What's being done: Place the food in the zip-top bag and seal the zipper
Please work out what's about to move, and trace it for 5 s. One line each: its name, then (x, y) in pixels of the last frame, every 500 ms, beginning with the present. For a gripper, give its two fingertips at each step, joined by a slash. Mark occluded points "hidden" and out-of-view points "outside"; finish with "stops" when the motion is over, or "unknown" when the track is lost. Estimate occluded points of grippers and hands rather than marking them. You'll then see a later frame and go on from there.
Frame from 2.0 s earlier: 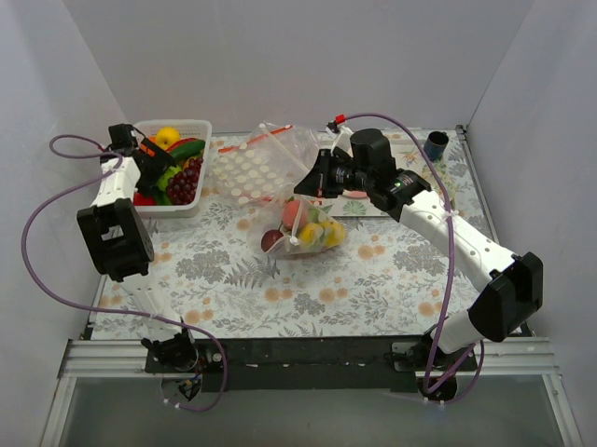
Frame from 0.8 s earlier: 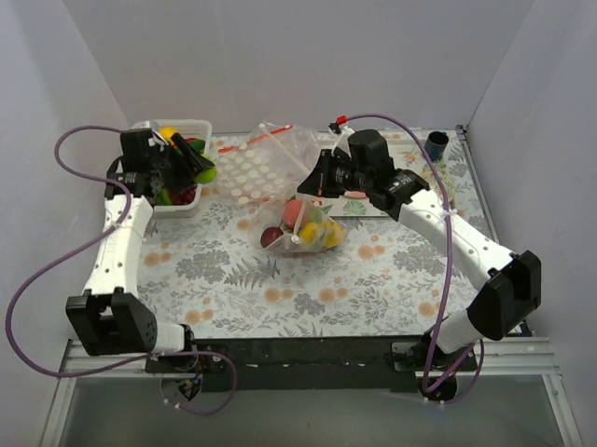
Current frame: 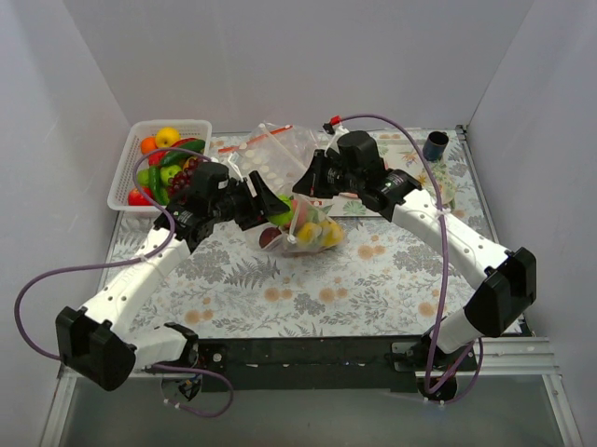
bumpy green fruit: (281, 210) (290, 226) (287, 217) (280, 223) (282, 230) (293, 234) (293, 230) (290, 224) (289, 221) stops
clear dotted zip-top bag: (298, 225) (297, 224) (294, 218) (289, 222) (286, 228) (288, 235) (288, 233) (286, 229) (285, 226) stops
dark red plum: (271, 239) (269, 238) (263, 228) (257, 236) (259, 244) (266, 245) (266, 243) (264, 239) (262, 234) stops
pink peach: (298, 213) (295, 211) (292, 200) (286, 206) (285, 213) (285, 220) (281, 217) (278, 213) (277, 210) stops
yellow lemon: (309, 234) (309, 233) (304, 227) (298, 233) (300, 240) (302, 252) (302, 251) (300, 247) (298, 245) stops
golden yellow fruit: (330, 233) (330, 233) (327, 228) (321, 233) (322, 238) (318, 248) (317, 248) (316, 246) (315, 246) stops
robot's left gripper: (275, 216)/(288, 208) (268, 211)/(286, 201) (234, 214)/(250, 208) (236, 206)/(257, 210) (249, 204)/(262, 209) (258, 211)/(258, 211) (259, 209)/(259, 209) (255, 199)/(255, 199) stops
robot's right gripper: (294, 188)/(294, 188) (297, 185)/(297, 185) (295, 177)/(295, 177) (290, 183)/(290, 183) (286, 188)/(286, 188) (298, 207)/(298, 207) (302, 217)/(319, 212) (335, 252)/(352, 233) (319, 271)/(332, 249) (310, 259)/(323, 241) (302, 251)/(312, 237)

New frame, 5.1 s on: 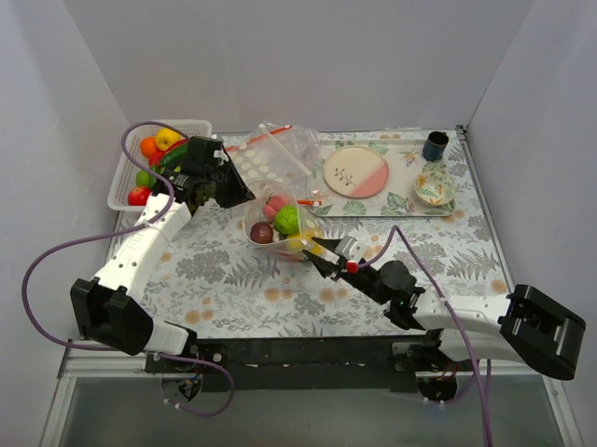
bumpy green fruit: (288, 220) (289, 218) (297, 221) (306, 232) (307, 233) stops
clear dotted zip-top bag: (284, 223) (283, 222) (284, 225) (284, 236) (286, 238) (288, 238) (286, 238) (285, 238) (285, 237) (287, 238) (292, 241)
dark red plum: (261, 233) (262, 230) (265, 230) (264, 245) hidden hidden (261, 244) (260, 244) (260, 243) (262, 242) (270, 240)
pink peach: (275, 208) (275, 207) (278, 211) (281, 224) (282, 224) (284, 223) hidden hidden (283, 223) stops
yellow lemon: (297, 243) (297, 243) (300, 246) (297, 257) (297, 257) (297, 257) (296, 258) (295, 259) (294, 259) (296, 260) (299, 262)
robot's left gripper: (256, 196)/(256, 196) (256, 196)/(256, 196) (238, 185)/(261, 176) (251, 218)/(267, 198) (292, 248)/(305, 235) (296, 253)/(306, 244) (302, 246)/(309, 240) (301, 247)/(308, 242) (303, 248)/(305, 246) (303, 249)/(304, 247) (296, 240)/(297, 238)
robot's right gripper: (303, 250)/(312, 237) (298, 245)/(304, 237) (312, 231)/(312, 231) (298, 239)/(298, 239) (299, 240)/(299, 240) (303, 245)/(303, 245) (301, 247)/(301, 247) (299, 248)/(299, 248) (299, 247)/(299, 247) (301, 249)/(301, 249) (306, 252)/(306, 252)

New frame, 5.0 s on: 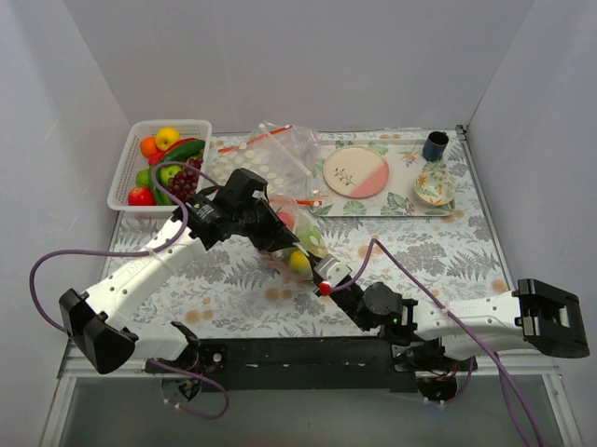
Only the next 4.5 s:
bumpy green fruit: (308, 237) (301, 242) (309, 244) (316, 245) (321, 246) (324, 246) (326, 245) (317, 246) (297, 245) (291, 246)
clear dotted zip-top bag: (292, 240) (290, 245) (296, 247) (303, 246) (308, 246) (312, 247) (312, 247) (301, 251) (278, 259) (271, 262)
dark red plum: (270, 241) (275, 226) (284, 228) (289, 231) (294, 232) (298, 232) (300, 233) (287, 244) (258, 260) (250, 264)
pink peach: (283, 223) (286, 220) (292, 221) (298, 224) (303, 225) (306, 225) (308, 225) (298, 230) (272, 237) (266, 238)
yellow lemon: (299, 262) (298, 263) (306, 264) (315, 265) (322, 265) (325, 265) (326, 265) (318, 267) (302, 266) (298, 264)
golden yellow fruit: hidden (307, 273) (316, 276) (324, 277) (332, 275) (335, 276) (337, 271) (331, 266) (318, 260) (313, 258)
robot's left gripper: (297, 241)/(298, 240) (284, 213)/(285, 211) (271, 200)/(272, 198) (263, 193)/(264, 191) (265, 194)/(266, 192) (269, 193)/(269, 191) (272, 188)/(273, 186) (245, 171)/(266, 147) (226, 190)/(252, 171) (222, 201)/(248, 186)
robot's right gripper: (306, 252)/(306, 252) (314, 254)/(314, 254) (324, 254)/(324, 254) (334, 254)/(334, 254) (341, 254)/(341, 254) (344, 254)/(344, 254) (347, 253)/(347, 253) (308, 266)/(308, 266) (252, 311)/(269, 278) (273, 273)/(294, 246)

